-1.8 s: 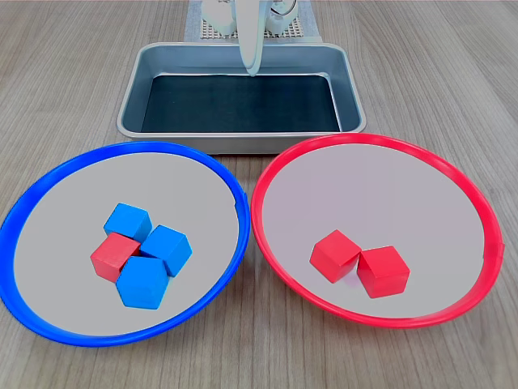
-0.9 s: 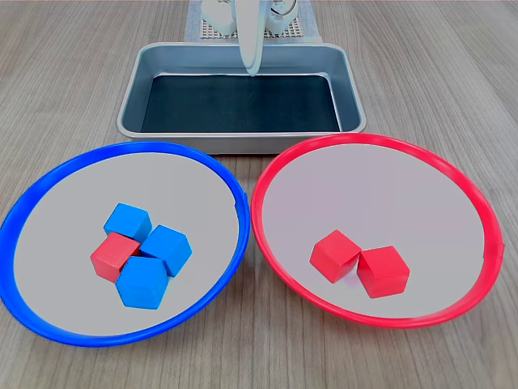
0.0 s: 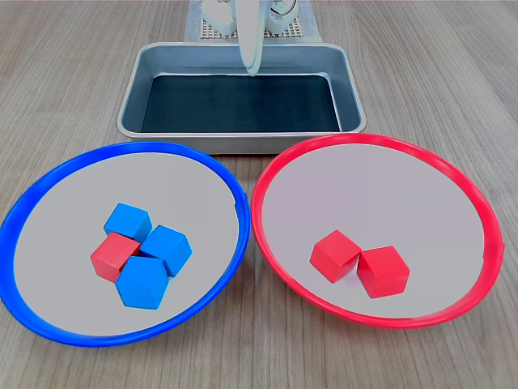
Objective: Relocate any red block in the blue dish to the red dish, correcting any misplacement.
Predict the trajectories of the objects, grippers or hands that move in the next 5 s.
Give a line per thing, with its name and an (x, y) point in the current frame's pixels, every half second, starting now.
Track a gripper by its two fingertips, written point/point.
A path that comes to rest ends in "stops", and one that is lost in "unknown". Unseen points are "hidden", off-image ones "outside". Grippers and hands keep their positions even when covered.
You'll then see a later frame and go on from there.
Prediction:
white robot gripper: (248, 67)/(253, 75) (248, 67)/(253, 75) (244, 67)/(248, 75) (203, 36)/(209, 46) (151, 34)/(164, 42) (71, 141)/(108, 132) (25, 192)/(81, 173) (4, 212)/(70, 190) (21, 232)/(84, 202) (31, 244)/(91, 215) (53, 250)/(108, 218)

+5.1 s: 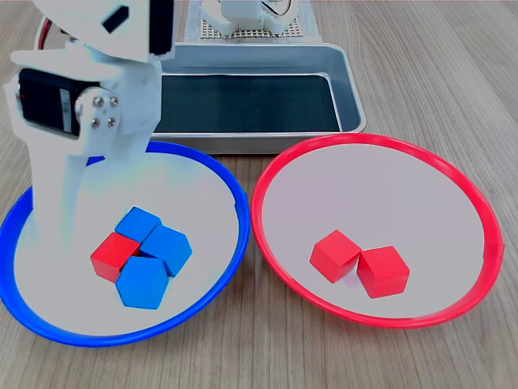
red cube: (115, 257) (116, 257) (117, 257) (118, 257) (122, 254) (172, 239) (253, 215) (334, 191) (375, 187) (365, 213) (367, 227)
blue cube: (138, 228) (144, 230) (150, 232) (155, 235) (162, 235) stops
blue cube: (166, 250) (171, 252) (176, 254) (180, 256) (183, 258) stops
white robot gripper: (58, 250)/(112, 218) (69, 254)/(119, 220) (79, 258)/(126, 223) (87, 262)/(132, 226) (95, 267)/(135, 228) (155, 255)/(180, 217) (248, 232)/(253, 197) (341, 209)/(325, 177) (388, 204)/(362, 171) (377, 229)/(355, 195) (381, 237)/(351, 198)

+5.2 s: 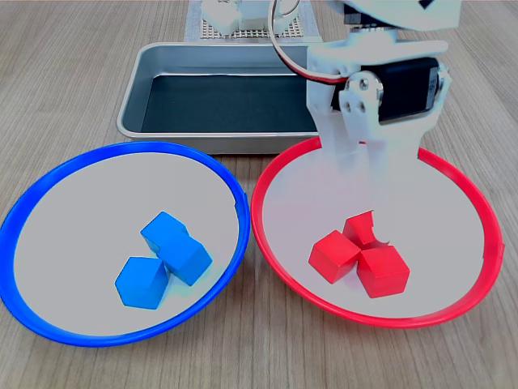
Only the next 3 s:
white robot gripper: (383, 241)/(350, 199) (337, 103)/(322, 109) (257, 6)/(259, 21) (257, 38)/(259, 49) (255, 65)/(258, 72) (253, 70)/(257, 77) (253, 70)/(257, 77)

